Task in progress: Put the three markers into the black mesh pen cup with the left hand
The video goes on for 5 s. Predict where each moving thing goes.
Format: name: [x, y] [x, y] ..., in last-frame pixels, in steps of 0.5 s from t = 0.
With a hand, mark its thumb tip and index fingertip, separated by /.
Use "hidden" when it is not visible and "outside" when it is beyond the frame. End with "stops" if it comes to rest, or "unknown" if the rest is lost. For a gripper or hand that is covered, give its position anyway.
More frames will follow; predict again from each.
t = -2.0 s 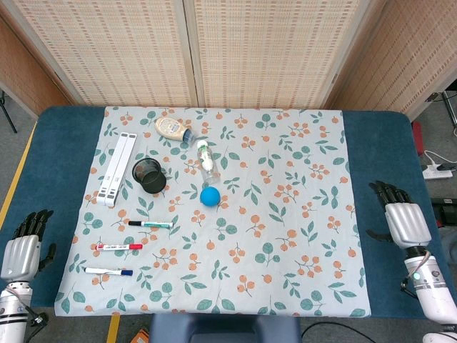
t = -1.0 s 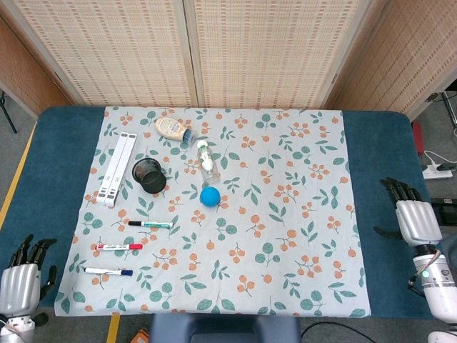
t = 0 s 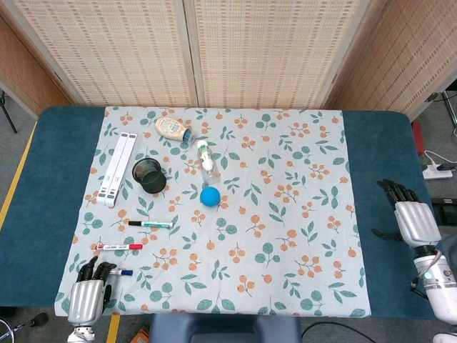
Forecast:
blue-capped marker: [109, 272] [109, 272] [109, 272] [109, 273] [106, 275] [100, 274] [92, 255] [104, 203] [132, 163] [148, 155] [151, 169]
left hand: [109, 286]/[116, 266] [115, 283]/[122, 268] [118, 278]/[125, 267] [120, 277]/[126, 270] [118, 277]/[123, 269] [112, 276]/[117, 269] [101, 258]/[106, 251] [107, 206]/[111, 198] [131, 164]/[134, 157] [144, 154]/[149, 147] [148, 168]/[158, 149]
right hand: [371, 229]/[377, 182] [372, 229]/[378, 182] [373, 229]/[379, 182] [375, 229]/[381, 181] [377, 228]/[383, 180] [377, 228]/[385, 180] [379, 226]/[387, 178] [381, 225]/[391, 177] [383, 224]/[394, 176] stops

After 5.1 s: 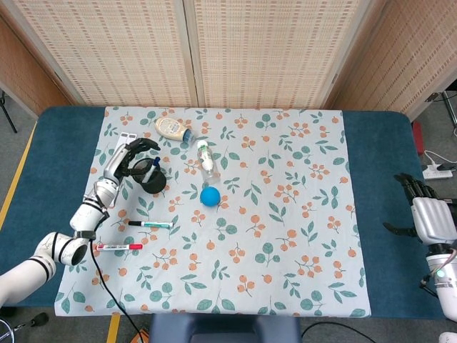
red-capped marker: [119, 247] [119, 247] [119, 247] [119, 247] [119, 247] [119, 247] [119, 248] [118, 249] [116, 246] [125, 217] [142, 174]
left hand: [149, 170]/[159, 149] [144, 189]/[150, 179] [103, 247]/[106, 228] [142, 250]/[148, 232] [142, 250]/[148, 236] [135, 250]/[141, 238] [132, 250]/[137, 241] [132, 251]/[136, 244] [128, 247]/[133, 241] [133, 218]/[138, 211] [144, 173]/[149, 163]

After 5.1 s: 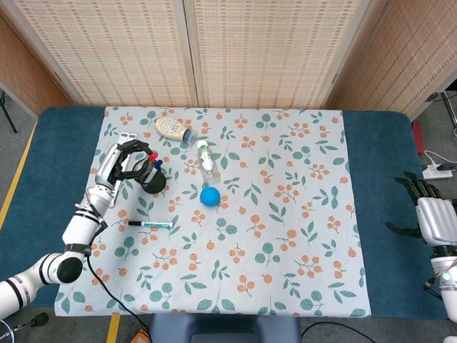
red-capped marker: [146, 165] [152, 165] [157, 165] [152, 177] stops
green marker with black cap: [151, 224] [151, 224] [151, 224] [151, 224] [151, 224] [151, 224] [151, 224] [151, 224] [151, 224] [150, 224] [139, 219]
left hand: [146, 164]/[151, 154] [153, 165]/[157, 156] [161, 164]/[165, 156] [152, 176]/[163, 156] [138, 205]/[144, 191] [153, 243]/[160, 228] [168, 235]/[174, 220] [166, 230]/[172, 216] [167, 228]/[171, 217] [167, 229]/[169, 221] [154, 224]/[158, 217]

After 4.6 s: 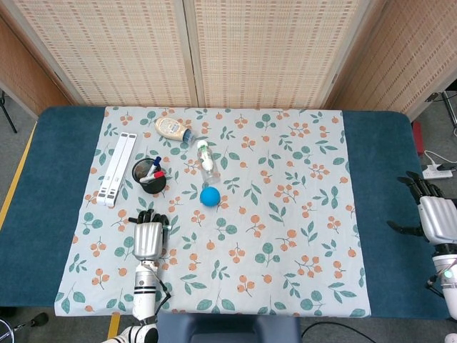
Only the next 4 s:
green marker with black cap: [150, 224] [137, 218] [127, 195] [126, 161] [136, 151] [145, 159] [146, 164] [147, 169] [148, 174]
left hand: [166, 229]/[169, 222] [151, 223]/[155, 216] [137, 199]/[141, 192] [128, 161]/[132, 154] [134, 148]/[139, 142] [143, 156]/[148, 149] [143, 159]/[151, 149] [139, 166]/[150, 151] [136, 174]/[149, 154]

